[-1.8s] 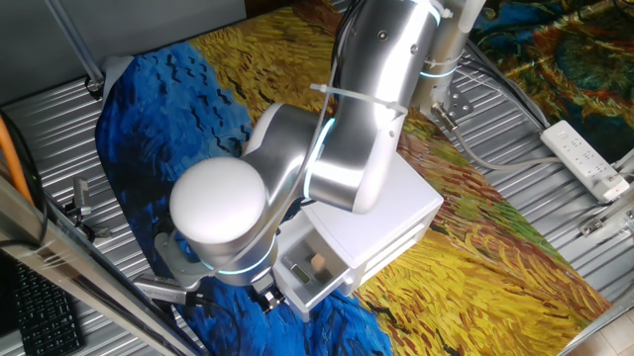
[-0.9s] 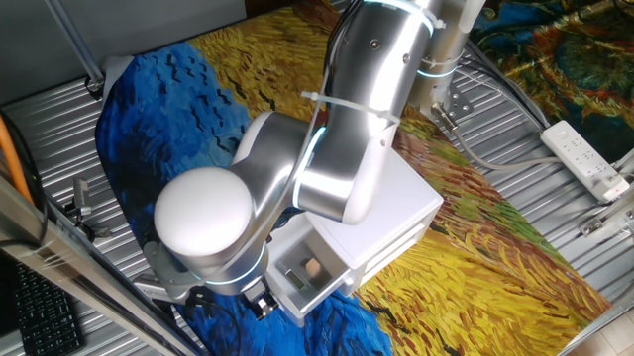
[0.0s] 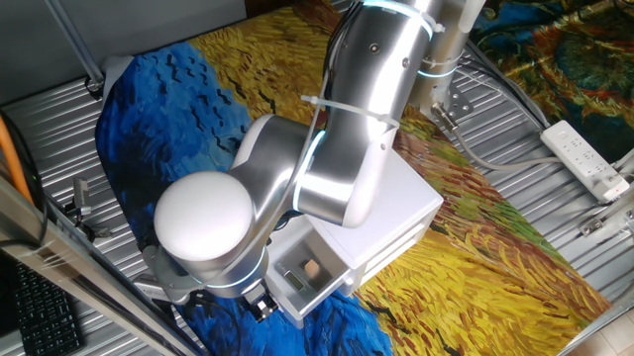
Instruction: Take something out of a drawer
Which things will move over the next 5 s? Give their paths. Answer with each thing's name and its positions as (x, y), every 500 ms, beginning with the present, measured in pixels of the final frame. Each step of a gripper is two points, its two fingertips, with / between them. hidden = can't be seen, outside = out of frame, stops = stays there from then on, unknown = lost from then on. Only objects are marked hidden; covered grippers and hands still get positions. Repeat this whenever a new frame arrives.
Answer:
gripper: (260, 308)/(253, 298) (263, 309)/(251, 294) (266, 315)/(247, 290) (269, 313)/(249, 287) (276, 307)/(257, 281) (288, 287)/(271, 264) (292, 280)/(277, 259) (296, 278)/(277, 252) (300, 271)/(282, 246) (299, 275)/(280, 249) (303, 269)/(282, 246)

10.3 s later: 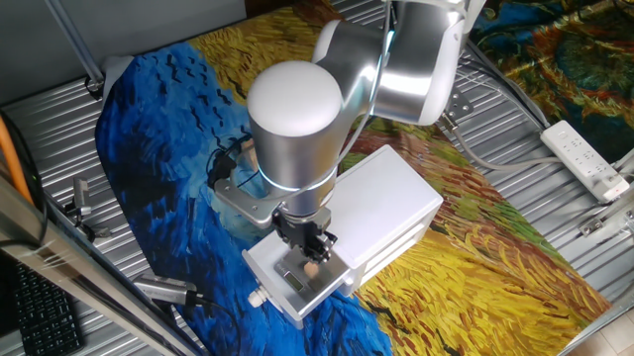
gripper: (314, 261)/(297, 249) (314, 269)/(297, 256) (312, 271)/(296, 258) (312, 270)/(297, 256) (312, 270)/(298, 256) (310, 272)/(295, 257) (307, 272)/(293, 258) (307, 277)/(293, 263) (311, 278)/(297, 263) (316, 280)/(302, 266) (318, 276)/(304, 262)

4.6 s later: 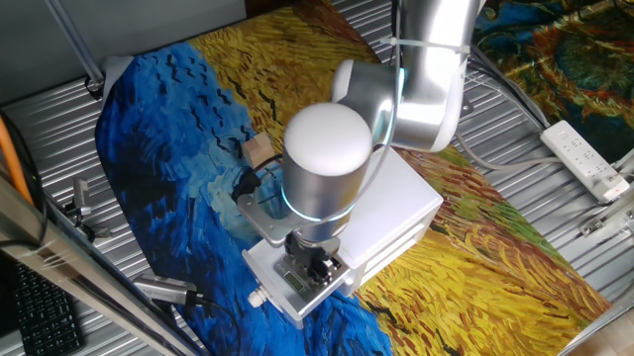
small wooden block: (311, 269) (311, 269) (311, 269) (311, 269) (311, 269) (311, 269) (311, 271) (312, 269) (313, 263) (314, 243) (313, 230)
gripper: (315, 280)/(300, 265) (319, 275)/(304, 261) (318, 276)/(304, 262) (317, 276)/(304, 261) (316, 277)/(302, 262) (317, 281)/(304, 266) (314, 278)/(307, 271) (316, 276)/(310, 270) (314, 268)/(308, 261) (314, 265)/(308, 258) (314, 240)/(308, 234)

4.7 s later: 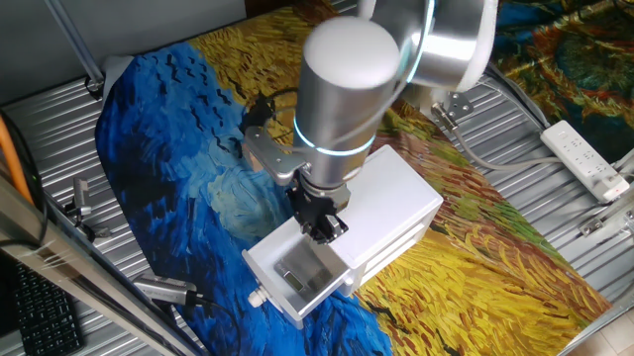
small wooden block: (314, 232) (312, 228) (309, 224) (307, 221) (308, 224) (307, 226) (293, 193) (283, 170) (285, 169) (289, 172) (293, 175)
gripper: (315, 244)/(309, 237) (312, 230)/(306, 224) (307, 234)/(300, 228) (307, 233)/(301, 227) (307, 230)/(302, 223) (306, 231)/(302, 223) (290, 197)/(286, 190) (280, 173)/(275, 167) (281, 169)/(277, 164) (286, 172)/(282, 166) (290, 178)/(286, 173)

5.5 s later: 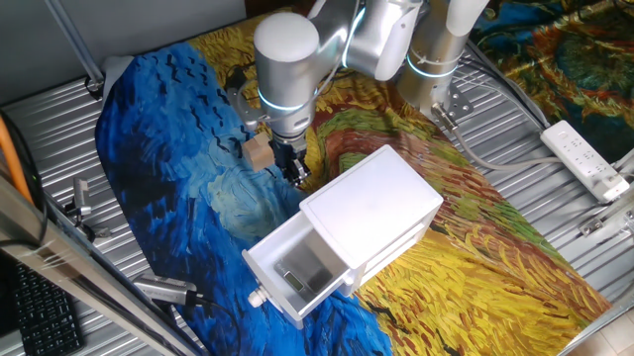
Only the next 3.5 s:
small wooden block: (295, 181) (295, 181) (296, 181) (295, 184) (288, 198) stops
gripper: (291, 183)/(288, 178) (292, 182)/(288, 177) (292, 182)/(288, 177) (292, 183)/(288, 177) (295, 186)/(285, 174) (293, 184)/(284, 172) (288, 174)/(278, 162) (285, 169)/(274, 157)

